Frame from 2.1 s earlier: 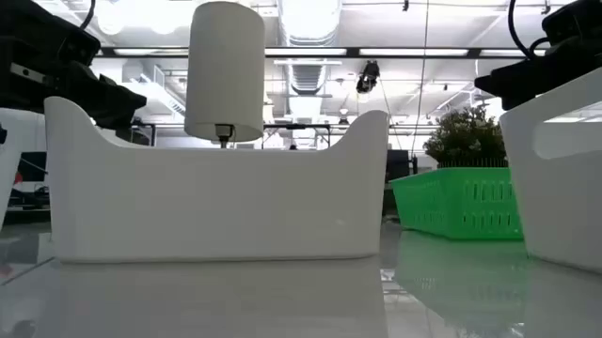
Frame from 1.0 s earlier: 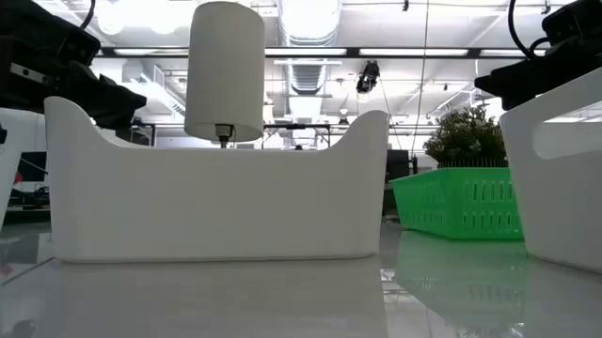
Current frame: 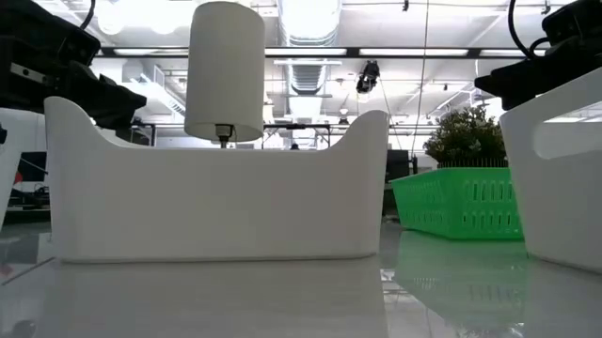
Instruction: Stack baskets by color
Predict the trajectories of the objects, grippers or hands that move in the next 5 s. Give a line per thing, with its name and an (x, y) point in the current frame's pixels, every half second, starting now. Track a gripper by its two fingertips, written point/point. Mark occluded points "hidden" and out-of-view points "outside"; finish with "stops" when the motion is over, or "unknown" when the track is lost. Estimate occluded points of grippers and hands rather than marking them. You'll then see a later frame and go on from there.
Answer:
robot's left gripper: (139, 113)/(139, 113) (139, 113)/(139, 112) (150, 51)/(150, 51) (156, 20)/(156, 20) (163, 9)/(163, 9) (192, 11)/(192, 10) (219, 91)/(219, 91) (163, 137)/(163, 137) (177, 167)/(171, 166) (182, 170)/(174, 171) (178, 194)/(173, 198)
robot's right gripper: (491, 95)/(477, 98) (493, 88)/(480, 102) (491, 84)/(481, 104) (489, 78)/(479, 98) (485, 46)/(474, 67) (490, 7)/(476, 28) (486, 12)/(479, 22) (482, 19)/(482, 19) (481, 27)/(481, 27) stops

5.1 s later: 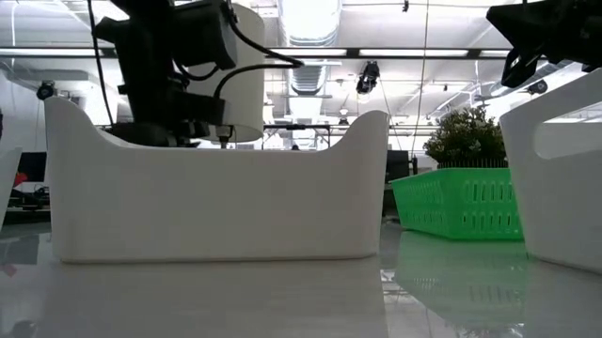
black slotted basket: hidden hidden hidden (351, 40) (392, 78) (409, 119) (414, 156) (423, 176) (433, 189) stops
robot's left gripper: (176, 199)/(172, 201) (185, 181)/(185, 181) (258, 57)/(258, 57) (349, 17)/(349, 17) (393, 73)/(393, 73) (411, 128)/(411, 128) (415, 140)/(416, 140) (413, 138)/(422, 135) (395, 76)/(402, 72) (335, 22)/(338, 16) (288, 19)/(289, 13)
robot's right gripper: (481, 28)/(481, 28) (481, 28)/(481, 28) (482, 25)/(482, 25) outside outside outside outside outside outside (454, 48)/(454, 48) (442, 77)/(442, 77)

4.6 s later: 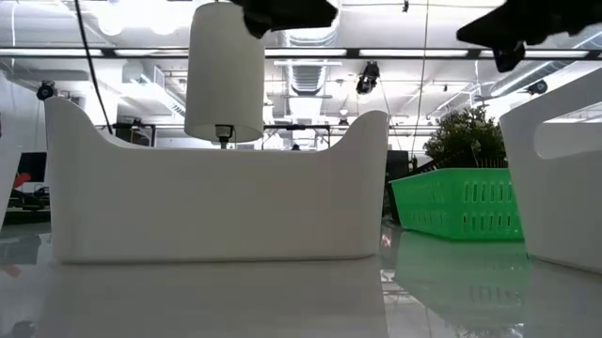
black slotted basket: (433, 189) (433, 189) (433, 189) (433, 189) (433, 189) (433, 189) (431, 189) (429, 186) (424, 148) (407, 139) (394, 153)
robot's left gripper: (323, 22)/(326, 16) (285, 18)/(286, 13) (277, 14)/(278, 9) (276, 20)/(276, 16) (276, 21)/(276, 17) (276, 21)/(276, 17) (276, 21)/(276, 17) (276, 21)/(276, 17) (277, 17)/(278, 14) (269, 30)/(272, 29) (264, 43)/(266, 44)
robot's right gripper: (446, 54)/(446, 54) (443, 82)/(443, 82) (453, 104)/(453, 104) (477, 117)/(456, 117) (473, 141)/(452, 144) (470, 148)/(456, 150) (466, 149)/(461, 150) (462, 144)/(462, 144) (450, 123)/(450, 123) (402, 114)/(402, 114) (381, 142)/(381, 142)

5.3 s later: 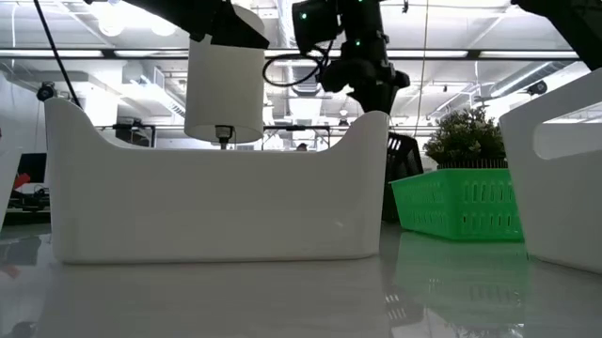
black slotted basket: (388, 164) (399, 162) (404, 177) (403, 196) (403, 196) (403, 196) (403, 196) (403, 196) (403, 196) (408, 197) (413, 197)
robot's right gripper: (380, 136)/(380, 136) (402, 142)/(402, 142) (414, 152)/(414, 151) (408, 151)/(410, 148) (398, 176)/(398, 176) (393, 167)/(393, 167) (377, 163)/(377, 163) (378, 176)/(378, 176) (394, 185)/(394, 185) (427, 187)/(427, 187) (449, 186)/(449, 186)

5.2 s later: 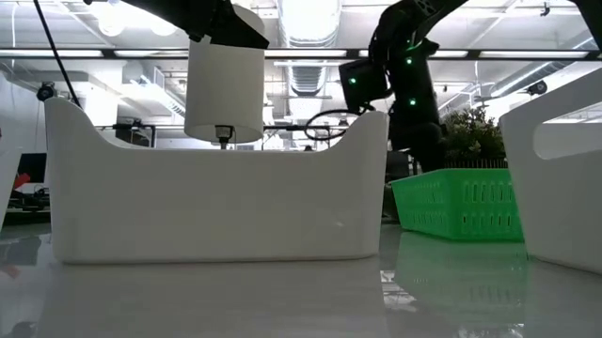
green slotted basket: (466, 203) (466, 203) (466, 203) (466, 203) (466, 203) (466, 203) (466, 203) (454, 204) (437, 181) (412, 152) (363, 132)
robot's right gripper: (432, 190)/(432, 190) (424, 183)/(424, 183) (431, 159)/(431, 159) (452, 124)/(452, 124) (451, 136)/(449, 138) (449, 176)/(442, 173) (450, 193)/(446, 190) (449, 193)/(449, 192) (438, 163)/(437, 163) (406, 119)/(406, 119) (371, 111)/(371, 111)

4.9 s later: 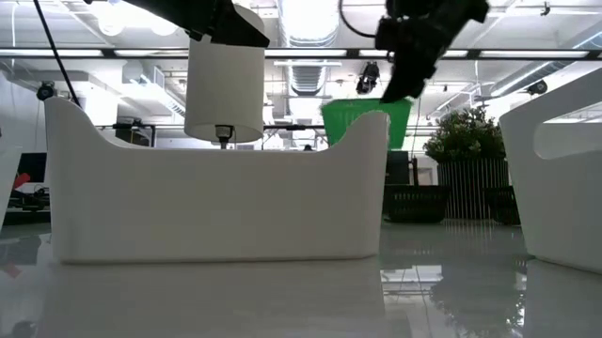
green slotted basket: (367, 128) (347, 148) (340, 161) (339, 164) hidden hidden hidden hidden hidden hidden hidden
robot's left gripper: (262, 43)/(265, 43) (263, 42)/(265, 42) (263, 43)/(265, 42) (263, 43)/(265, 42) (263, 43)/(265, 43) (263, 43)/(265, 43) (263, 43)/(265, 43) (264, 50)/(267, 50) (266, 60)/(270, 57) (259, 21)/(259, 8) outside
robot's right gripper: (379, 105)/(379, 105) (350, 127)/(350, 127) (341, 140)/(341, 140) (341, 143)/(341, 143) (338, 143)/(337, 144) (337, 161)/(337, 161) (338, 149)/(338, 149) (356, 125)/(356, 125) (378, 97)/(378, 97) (396, 86)/(396, 86) (396, 89)/(396, 89)

